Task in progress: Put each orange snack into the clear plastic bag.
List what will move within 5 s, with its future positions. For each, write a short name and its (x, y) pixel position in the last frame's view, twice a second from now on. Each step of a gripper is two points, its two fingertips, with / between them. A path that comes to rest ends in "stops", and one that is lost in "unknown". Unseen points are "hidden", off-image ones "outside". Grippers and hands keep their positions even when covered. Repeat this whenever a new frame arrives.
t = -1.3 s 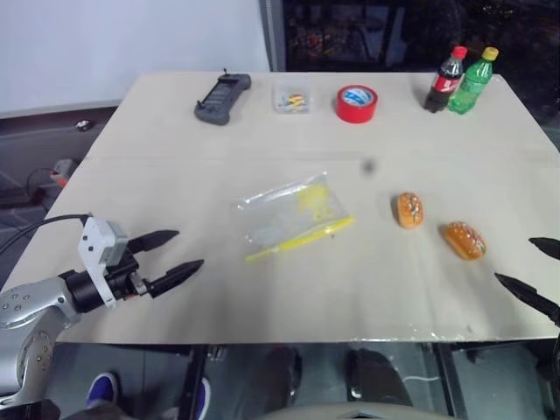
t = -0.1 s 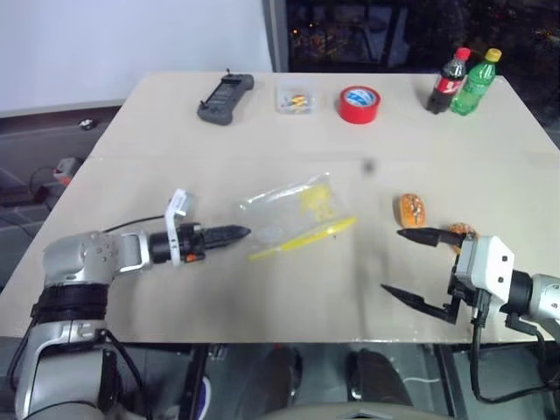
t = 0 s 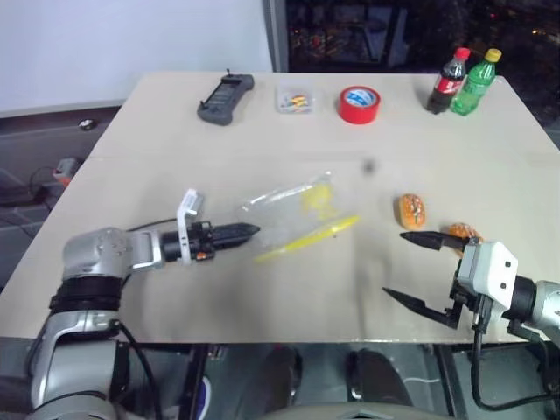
clear plastic bag with yellow zipper: (298, 216) (311, 212) (323, 207) (333, 204) (334, 191) (326, 182) (310, 174) (298, 171) (291, 171) (299, 165) (300, 170)
small orange bread roll: (411, 211) (413, 212) (414, 213) (415, 214) (407, 211) (402, 208) (397, 207) hidden hidden (396, 207) hidden
large orange bread roll: (466, 241) (467, 242) (468, 243) (469, 245) (461, 240) (455, 236) (454, 235) (454, 234) (452, 233) (455, 233) hidden
left gripper: (260, 228)/(255, 232) (276, 223)/(272, 226) (292, 217)/(289, 220) (304, 211)/(303, 213) (305, 191)/(303, 194) (298, 178)/(296, 181) (276, 176)/(286, 192) (271, 177)/(286, 194) (282, 178)/(292, 183) (278, 163)/(281, 166) (283, 164)/(285, 169)
right gripper: (400, 234)/(382, 288) (402, 236)/(383, 288) (405, 237)/(383, 289) (405, 236)/(382, 286) (361, 193)/(357, 226) (343, 178)/(343, 193) (333, 173)/(330, 179) (319, 167)/(316, 171) (308, 165)/(305, 169) (324, 165)/(321, 168) (320, 160)/(319, 163)

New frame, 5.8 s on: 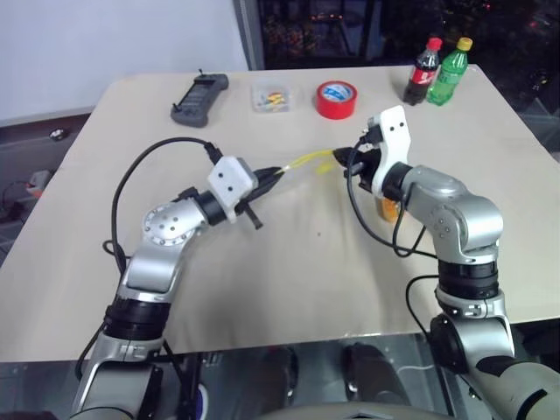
clear plastic bag with yellow zipper: (303, 172) (305, 173) (303, 178) (298, 186) (293, 193) (297, 181) (304, 173) (304, 177) (302, 191) (299, 201) (303, 202)
small orange bread roll: (390, 204) (392, 204) (392, 204) (392, 203) (391, 203) (393, 203) (390, 199) (360, 184) (332, 192) (310, 194) (305, 202)
left gripper: (282, 167)/(284, 171) (282, 168)/(285, 173) (284, 176)/(287, 180) (287, 187)/(289, 192) (291, 198)/(291, 203) (286, 186)/(288, 190) (282, 176)/(285, 180) (284, 181)/(286, 185) (294, 200)/(296, 205) (297, 218)/(298, 223) (288, 201)/(291, 205)
right gripper: (333, 150)/(333, 153) (341, 154)/(340, 157) (338, 163)/(337, 172) (329, 173)/(326, 191) (320, 182)/(315, 210) (356, 183)/(350, 213) (391, 192)/(379, 211) (365, 178)/(353, 195) (337, 190)/(327, 204) (317, 193)/(306, 203) (354, 193)/(331, 211)

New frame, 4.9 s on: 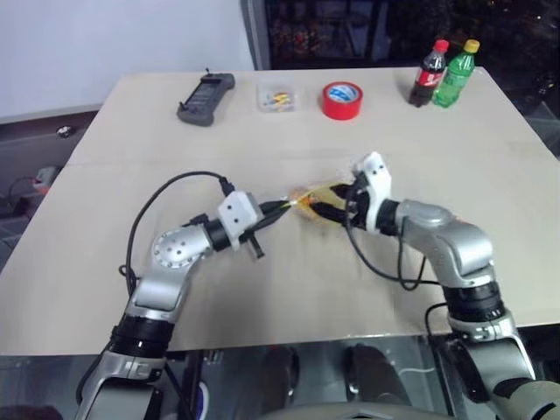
clear plastic bag with yellow zipper: (302, 201) (305, 203) (305, 204) (305, 203) (302, 205) (292, 203) (282, 203) (280, 199) (286, 185) (330, 138) (350, 137)
small orange bread roll: (305, 202) (305, 203) (305, 203) (306, 202) (304, 201) (291, 198) (283, 199) (280, 198) (285, 188) (337, 152) (357, 153)
large orange bread roll: hidden (452, 235) (445, 227) (393, 212) (333, 211) (325, 207) (308, 212) (307, 211) (317, 188) (363, 131) (384, 131)
left gripper: (289, 201)/(291, 206) (287, 199)/(290, 204) (289, 202)/(291, 206) (287, 202)/(290, 206) (288, 204)/(290, 208) (282, 206)/(285, 211) (273, 186)/(277, 192) (271, 180)/(274, 184) (271, 167)/(275, 171) (301, 123)/(304, 127) (317, 114)/(320, 119)
right gripper: (330, 187)/(309, 205) (451, 218)/(421, 234) (453, 223)/(443, 231) (404, 209)/(400, 215) (348, 205)/(341, 211) (345, 192)/(332, 205) (353, 195)/(342, 218) (331, 205)/(319, 227) (337, 189)/(332, 196) (389, 116)/(387, 121) (414, 108)/(411, 114)

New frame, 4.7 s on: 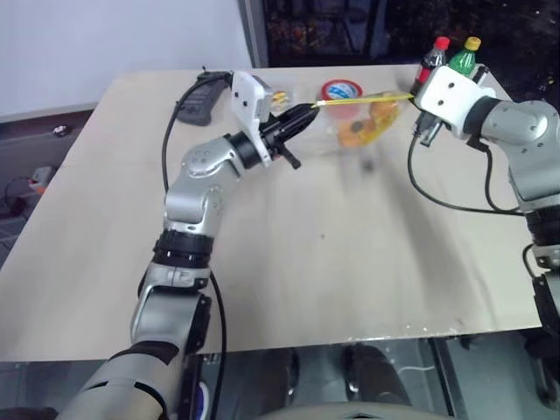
clear plastic bag with yellow zipper: (350, 121) (349, 148) (343, 174) (333, 200) stops
small orange bread roll: (356, 133) (357, 167) (352, 185) (343, 192) hidden (339, 192) stops
large orange bread roll: (383, 110) (384, 145) (377, 178) (365, 210) hidden hidden hidden hidden hidden hidden hidden
left gripper: (316, 104)/(319, 108) (317, 121)/(320, 126) (315, 150)/(317, 155) (310, 187)/(312, 192) (310, 192)/(311, 197) stops
right gripper: (412, 94)/(409, 99) (415, 117)/(413, 123) (398, 144)/(393, 158) (368, 173)/(357, 199) (313, 182)/(310, 200) (310, 189)/(308, 199) (311, 187)/(310, 204) (312, 186)/(312, 203) (312, 191)/(313, 199) (312, 192)/(313, 199) (311, 192)/(310, 203)

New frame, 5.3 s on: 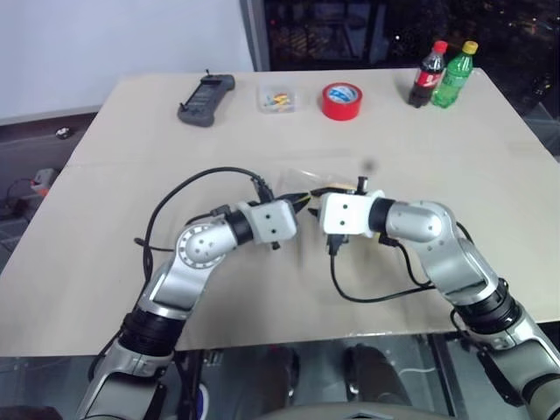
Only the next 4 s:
clear plastic bag with yellow zipper: (329, 203) (329, 203) (329, 204) (329, 204) (330, 204) (331, 204) (332, 205) (332, 206) (333, 213)
left gripper: (309, 192)/(312, 197) (308, 194)/(311, 198) (307, 195)/(310, 199) (307, 194)/(309, 198) (308, 194)/(310, 198) (309, 194)/(311, 199) (304, 202)/(307, 208) (300, 214)/(303, 222) (290, 224)/(298, 246)
right gripper: (310, 192)/(308, 209) (310, 191)/(308, 208) (310, 190)/(307, 206) (309, 194)/(309, 200) (310, 194)/(310, 200) (311, 194)/(311, 200) (345, 198)/(343, 208) (381, 199)/(375, 214) (419, 199)/(403, 231)

